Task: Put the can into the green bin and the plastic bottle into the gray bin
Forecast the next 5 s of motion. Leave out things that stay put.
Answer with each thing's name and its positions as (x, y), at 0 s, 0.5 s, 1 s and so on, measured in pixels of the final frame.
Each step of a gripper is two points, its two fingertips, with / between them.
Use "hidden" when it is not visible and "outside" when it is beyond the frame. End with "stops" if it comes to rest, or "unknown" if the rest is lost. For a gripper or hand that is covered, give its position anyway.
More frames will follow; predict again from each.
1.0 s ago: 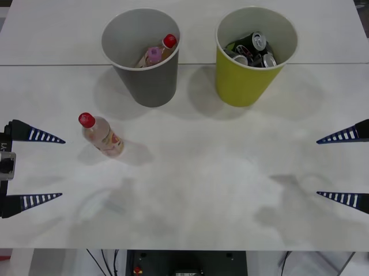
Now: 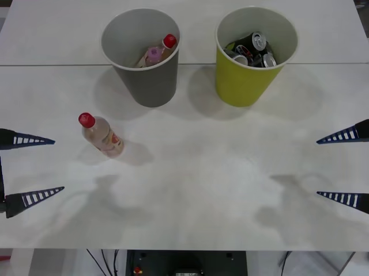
clear plastic bottle with red cap: (103, 136) (103, 136) (103, 136) (103, 136) (103, 136) (103, 136) (102, 136) (104, 133) (97, 130) (67, 120) (37, 97)
robot's left gripper: (61, 188)/(52, 146) (68, 181)/(52, 145) (75, 175)/(55, 144) (88, 164)/(65, 138) (100, 156)/(76, 131) (115, 147)/(92, 124) (123, 141)/(101, 119) (114, 133)/(109, 127) (108, 131)/(103, 126) (78, 126)/(75, 121) (45, 110)/(42, 106)

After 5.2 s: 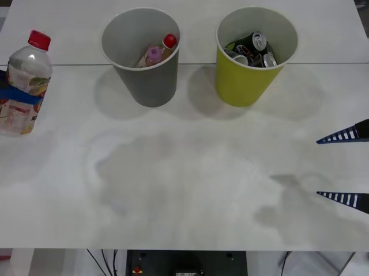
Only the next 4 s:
clear plastic bottle with red cap: (25, 86) (52, 47) (100, 13) (131, 7) (135, 11) (134, 39) stops
robot's left gripper: (37, 97)/(33, 92) (64, 56)/(60, 50) (111, 13)/(106, 8) (141, 8)/(136, 3) (149, 11)/outside (148, 16)/outside (103, 35)/(81, 7) (56, 83)/(45, 46) (39, 132)/(34, 89)

